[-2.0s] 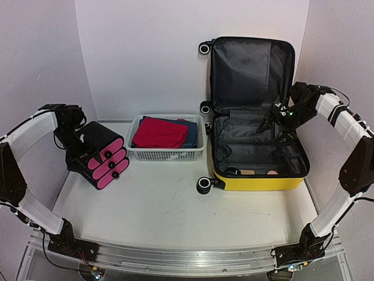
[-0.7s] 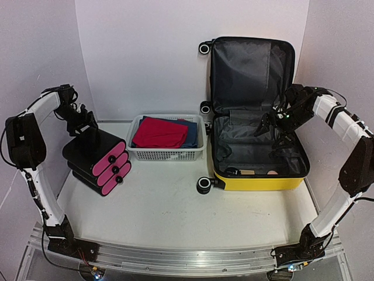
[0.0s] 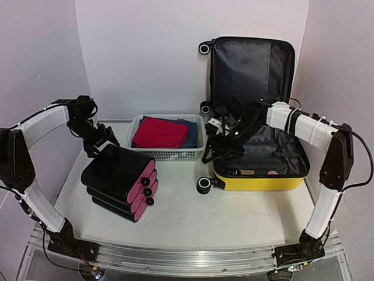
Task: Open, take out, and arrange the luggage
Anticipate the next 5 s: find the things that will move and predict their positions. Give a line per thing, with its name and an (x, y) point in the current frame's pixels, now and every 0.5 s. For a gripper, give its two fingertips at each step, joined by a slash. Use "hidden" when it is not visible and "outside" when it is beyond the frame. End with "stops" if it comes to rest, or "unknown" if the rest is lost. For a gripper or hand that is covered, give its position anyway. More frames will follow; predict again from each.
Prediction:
pink drawer with black knob: (120, 173) (120, 174) (132, 178) (143, 183) (153, 187) (156, 189) stops
robot's left gripper: (104, 157)/(119, 145) (94, 156)/(108, 148) (92, 165)/(106, 157) (92, 165)/(106, 156) (92, 164)/(106, 156) (93, 164)/(107, 155) (93, 162)/(109, 152) (94, 160)/(111, 151) (81, 158)/(101, 145) (78, 156)/(98, 141) (80, 152)/(99, 137)
robot's right gripper: (204, 161)/(220, 161) (153, 179)/(164, 175) (142, 185)/(148, 182) (152, 189)/(156, 186) (171, 198)/(176, 194) (181, 185)/(196, 169) (234, 154)/(255, 148) (230, 158)/(250, 156) (239, 158)/(259, 158) (228, 168)/(246, 168) (225, 176)/(240, 173)

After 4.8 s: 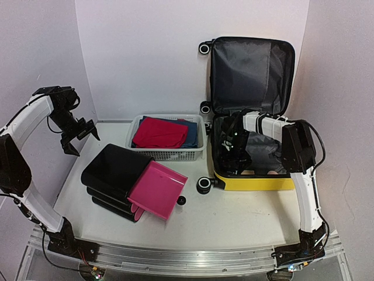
pink drawer with black knob: (157, 189) (157, 189) (157, 189) (157, 189) (157, 189) (157, 189) (157, 189) (157, 189) (157, 189) (156, 188) (132, 177)
dark round cosmetic jar: (232, 173) (234, 170) (206, 162) (169, 173) (158, 183) (157, 187) (159, 187) (160, 187) (160, 187) (161, 186) hidden
robot's left gripper: (80, 155)/(99, 140) (77, 143)/(97, 129) (80, 154)/(99, 140) (82, 158)/(99, 142) (81, 157)/(98, 141) (81, 159)/(98, 143) (81, 161)/(99, 145) (81, 161)/(99, 145) (84, 162)/(101, 147) (87, 162)/(104, 149) (90, 170)/(107, 157)
robot's right gripper: (224, 175)/(240, 173) (229, 173)/(242, 170) (218, 144)/(231, 144) (161, 173)/(173, 164) (152, 187)/(162, 176) (152, 191)/(162, 179) (151, 190)/(161, 178) (147, 188)/(160, 171) (188, 195)/(202, 174) (182, 208)/(188, 194) (157, 187)/(162, 176)

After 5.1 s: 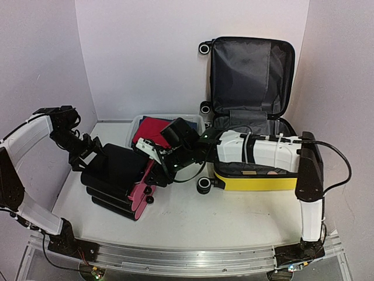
pink drawer with black knob: (126, 174) (117, 169) stops
pink drawer with black knob: (122, 183) (120, 180) (120, 180) (120, 180) (120, 180) (123, 181) (132, 185) (141, 188) (147, 190) stops
robot's left gripper: (91, 170)/(107, 157) (91, 170)/(107, 157) (91, 170)/(107, 157) (91, 170)/(108, 157) (91, 170)/(108, 156) (92, 168)/(108, 154) (92, 166)/(109, 153) (92, 166)/(109, 153) (87, 158)/(105, 146) (75, 146)/(94, 132) (73, 166)/(90, 150)
robot's right gripper: (146, 183)/(152, 171) (141, 186)/(152, 171) (151, 190)/(162, 172) (147, 191)/(152, 178) (145, 189)/(149, 181) (149, 189)/(150, 185) (170, 200)/(172, 195) (170, 200)/(176, 182) (221, 160)/(240, 147) (250, 159)/(271, 160) (249, 166)/(270, 168)

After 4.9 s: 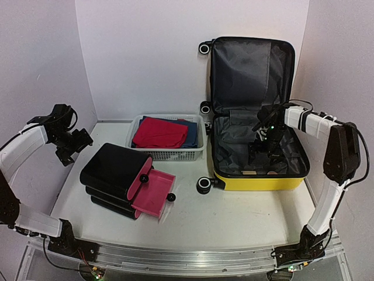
round pink compact: (272, 174) (272, 174) (272, 174) (273, 173) (274, 167) (274, 161) (215, 149) (168, 164) (158, 183) (158, 191) (160, 191)
robot's left gripper: (73, 160)/(91, 145) (72, 171)/(88, 153) (72, 174)/(89, 158) (70, 174)/(87, 158) (67, 169)/(85, 155) (63, 159)/(82, 145) (74, 152)/(91, 138) (84, 157)/(102, 146) (86, 157)/(103, 147) stops
robot's right gripper: (250, 163)/(270, 165) (249, 165)/(269, 166) (263, 172)/(282, 173) (264, 176)/(283, 175) (266, 178)/(278, 177) (268, 159)/(280, 160) (220, 140)/(230, 141) (158, 167)/(167, 162) (153, 188)/(160, 180) (150, 194)/(161, 179) (175, 182)/(187, 164)

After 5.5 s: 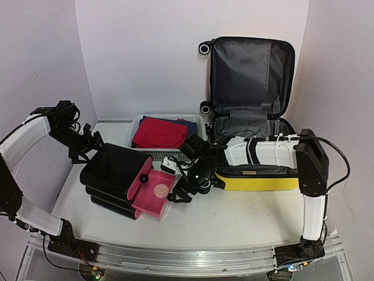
pink drawer with black knob: (147, 190) (134, 184) (121, 178) (117, 176) (117, 176) (119, 177) stops
pink drawer with black knob: (123, 193) (122, 190) (121, 187) (120, 186) (120, 186) (122, 187) (122, 187) (127, 189) (141, 192) (151, 195) (151, 195)
robot's left gripper: (90, 161)/(107, 151) (92, 165)/(108, 154) (90, 165)/(107, 155) (88, 146)/(105, 135) (97, 152)/(111, 143) (99, 153)/(113, 144) (99, 153)/(113, 144) (100, 153)/(113, 144) (101, 153)/(114, 145) (99, 151)/(113, 143) (85, 133)/(103, 125)
robot's right gripper: (174, 201)/(185, 184) (154, 188)/(167, 175) (143, 181)/(158, 172) (164, 189)/(173, 175) (155, 192)/(160, 178) (148, 191)/(151, 182) (147, 190)/(150, 185) (152, 190)/(154, 186) (174, 200)/(176, 195) (175, 199)/(182, 182) (220, 151)/(238, 142)

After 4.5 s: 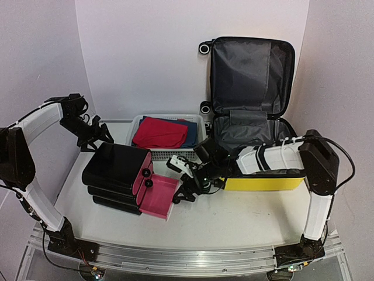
beige rectangular cosmetic case: hidden (249, 174) (249, 174) (249, 174) (249, 174) (236, 169) (213, 160) (190, 152) (168, 167) (166, 177) (160, 181)
robot's left gripper: (99, 151)/(113, 142) (83, 131)/(102, 123) (76, 135)/(95, 124) (78, 150)/(96, 138) (76, 150)/(94, 139) (71, 150)/(90, 138) (67, 142)/(86, 132) (65, 143)/(84, 129) (68, 140)/(87, 126) (69, 136)/(85, 125) (80, 144)/(95, 134)
robot's right gripper: (175, 197)/(183, 180) (224, 151)/(242, 142) (242, 161)/(263, 159) (238, 169)/(259, 168) (240, 175)/(260, 175) (243, 178)/(258, 177) (246, 156)/(261, 156) (197, 141)/(209, 141) (165, 171)/(175, 167) (167, 188)/(174, 180) (156, 188)/(162, 177)

